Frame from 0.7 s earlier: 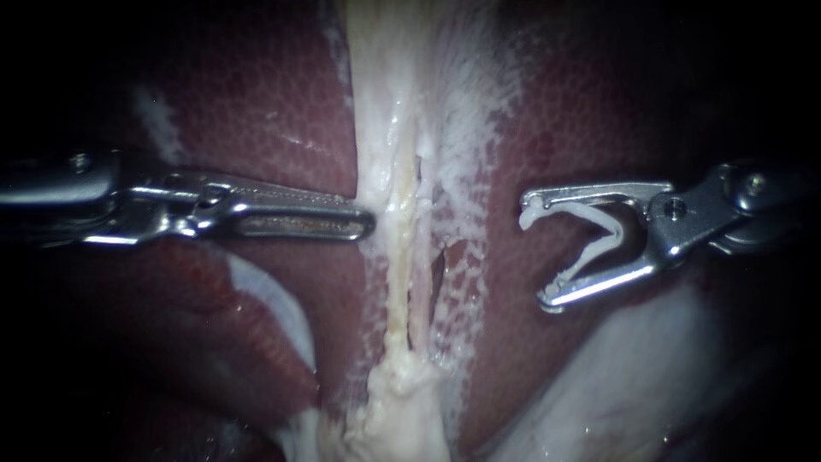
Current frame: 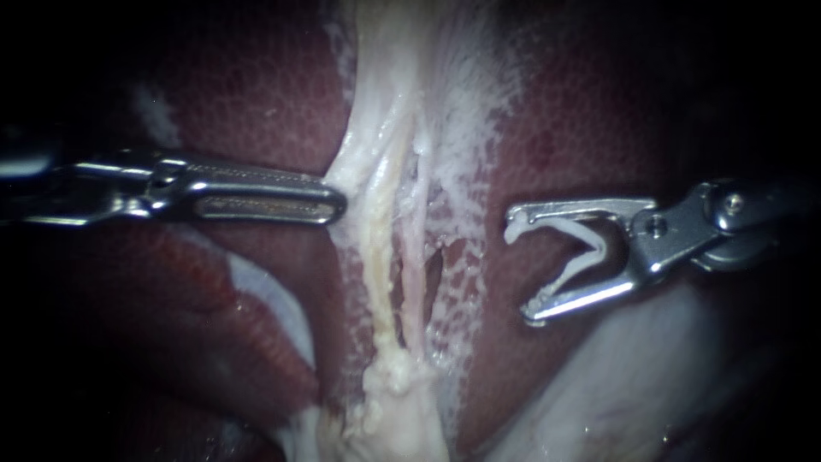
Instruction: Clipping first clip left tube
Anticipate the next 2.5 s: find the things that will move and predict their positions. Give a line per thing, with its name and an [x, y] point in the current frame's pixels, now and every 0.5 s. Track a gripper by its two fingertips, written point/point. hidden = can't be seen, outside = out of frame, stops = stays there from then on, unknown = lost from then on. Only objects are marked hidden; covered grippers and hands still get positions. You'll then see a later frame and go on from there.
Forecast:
white surgical clip: [559, 261] [489, 298] [431, 330] [418, 344] [394, 351] [370, 358]
left gripper: [346, 205]/[341, 196] [338, 209]/[333, 200] stops
right gripper: [508, 213]/[526, 320] [443, 255]/[457, 354] [390, 291]/[398, 383] [381, 304]/[380, 394] [356, 312]/[360, 401] [332, 320]/[341, 408]

